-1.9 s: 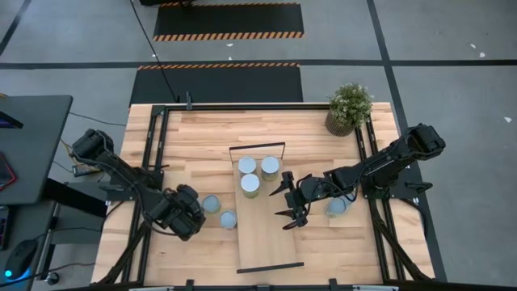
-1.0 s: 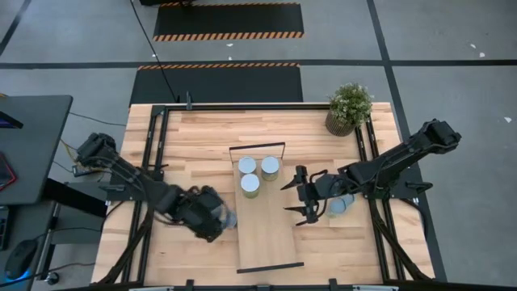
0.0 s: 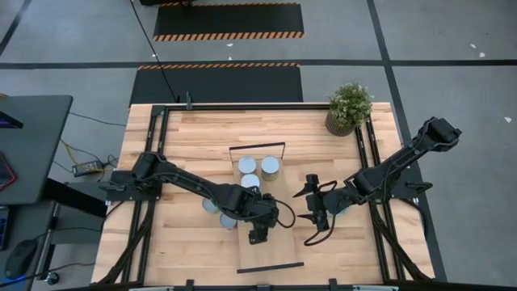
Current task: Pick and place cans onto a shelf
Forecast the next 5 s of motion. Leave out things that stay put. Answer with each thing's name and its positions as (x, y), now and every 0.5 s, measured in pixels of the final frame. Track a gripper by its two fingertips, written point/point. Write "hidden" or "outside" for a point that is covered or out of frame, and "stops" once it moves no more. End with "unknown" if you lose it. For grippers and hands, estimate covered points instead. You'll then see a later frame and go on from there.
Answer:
green can with silver lid: hidden hidden (260, 215) (268, 209) (271, 207) (271, 208) (271, 208) (271, 208) (271, 207) (271, 204) (274, 196)
robot's left gripper: (261, 207)/(265, 228) (272, 200)/(274, 224) (244, 210)/(248, 234) (249, 188)/(257, 208) (247, 199)/(252, 221) (230, 184)/(236, 205) (233, 186)/(240, 207) (235, 192)/(241, 213) (238, 194)/(245, 216) (255, 187)/(262, 208) (256, 180)/(266, 199)
robot's right gripper: (297, 216)/(294, 197) (297, 216)/(293, 198) (296, 216)/(292, 198) (295, 216)/(291, 198) (294, 218)/(290, 199) (285, 204)/(283, 186) (277, 181)/(276, 164) (283, 193)/(281, 176) (286, 214)/(284, 196) (279, 214)/(278, 198) (278, 202)/(279, 186)

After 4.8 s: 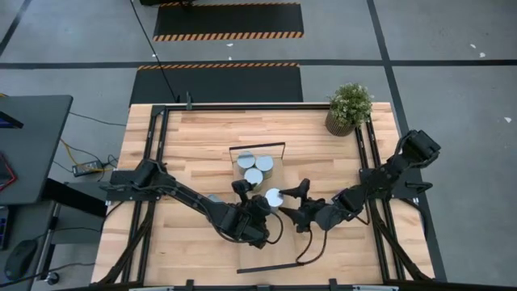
green can with silver lid: (274, 200) (274, 190) (273, 184) (273, 183) (269, 183) (266, 184) stops
robot's left gripper: (256, 183)/(264, 203) (257, 176)/(267, 194) (254, 180)/(263, 199) (234, 191)/(240, 210) (233, 196)/(238, 216) (238, 196)/(244, 217) (241, 188)/(251, 206) (241, 186)/(251, 204) (241, 186)/(251, 204) (241, 187)/(250, 206) (228, 190)/(234, 209)
robot's right gripper: (279, 207)/(280, 191) (277, 198)/(280, 182) (275, 193)/(277, 177) (287, 191)/(291, 176) (279, 182)/(282, 166) (276, 184)/(279, 167) (279, 200)/(281, 183) (270, 203)/(270, 188) (267, 190)/(268, 176) (268, 193)/(270, 179) (281, 198)/(282, 184)

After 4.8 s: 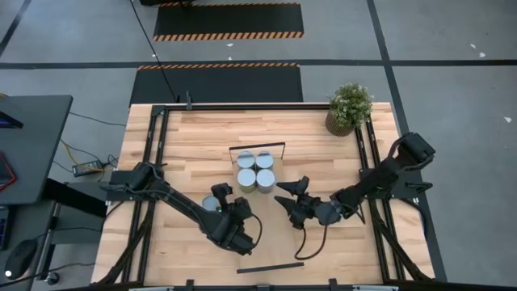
robot's left gripper: (231, 188)/(238, 207) (222, 186)/(228, 202) (217, 179)/(222, 193) (222, 189)/(226, 202) (225, 196)/(228, 210) (225, 193)/(229, 205) (225, 192)/(229, 205) (226, 194)/(230, 207) (205, 211)/(205, 222) (204, 206)/(205, 219) (211, 198)/(212, 210)
robot's right gripper: (275, 196)/(277, 183) (289, 208)/(286, 191) (300, 199)/(297, 181) (302, 191)/(304, 174) (299, 183)/(303, 168) (316, 200)/(320, 184) (325, 204)/(330, 185) (335, 193)/(340, 175) (329, 187)/(335, 169) (328, 185)/(334, 167) (326, 185)/(331, 166)

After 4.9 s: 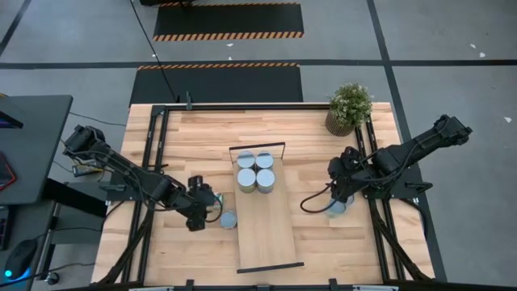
green-and-white can with silver lid: (212, 202) (213, 202) (213, 202) (213, 202) (213, 203) hidden hidden (221, 212) (237, 219) (251, 224) (252, 221)
robot's left gripper: (211, 202)/(212, 213) (203, 191)/(200, 205) (211, 191)/(201, 204) (221, 197)/(207, 200) (224, 205)/(209, 207) (221, 205)/(207, 209) (220, 199)/(211, 211) (232, 198)/(232, 212) (248, 212)/(252, 222) stops
robot's right gripper: (327, 184)/(332, 166) (324, 185)/(330, 167) (321, 187)/(326, 168) (320, 187)/(326, 169) (318, 187)/(324, 169) (317, 187)/(323, 170) (316, 188)/(321, 170) (313, 189)/(318, 170) (314, 192)/(318, 173) stops

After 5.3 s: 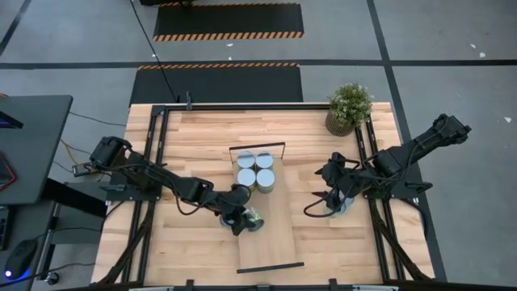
green-and-white can with silver lid: (253, 220) (261, 216) (268, 212) (275, 209) (277, 209) (285, 211) (292, 211) (282, 207) stops
robot's left gripper: (250, 216)/(254, 226) (262, 219)/(263, 230) (274, 205)/(272, 215) (274, 202)/(272, 213) (275, 202)/(270, 219) (273, 197)/(268, 219) (263, 205)/(260, 228) (256, 205)/(255, 228) (249, 205)/(250, 227) stops
robot's right gripper: (313, 194)/(316, 174) (296, 211)/(295, 188) (283, 219)/(283, 196) (271, 216)/(271, 193) (270, 215)/(269, 195) (284, 222)/(281, 201) (292, 223)/(287, 204) (283, 221)/(279, 205) (275, 214)/(276, 198) (274, 216)/(276, 196) (275, 219)/(276, 198)

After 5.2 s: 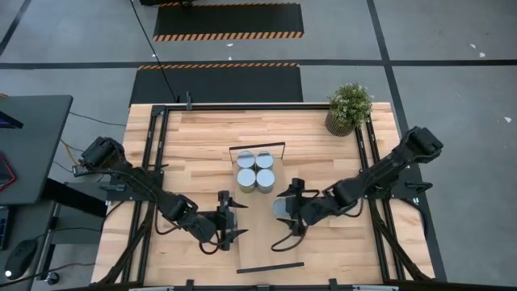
green-and-white can with silver lid: (281, 208) (278, 207) (274, 205) (272, 204) stops
robot's left gripper: (247, 207)/(248, 229) (246, 208)/(247, 230) (247, 209)/(247, 231) (247, 209)/(247, 231) (245, 215)/(244, 236) (228, 211)/(229, 232) (216, 216)/(221, 234) (225, 210)/(229, 229) (228, 212)/(231, 228) (226, 212)/(228, 228) (237, 204)/(239, 221)
robot's right gripper: (277, 219)/(278, 197) (293, 215)/(294, 193) (288, 203)/(290, 183) (283, 194)/(286, 175) (282, 214)/(282, 193) stops

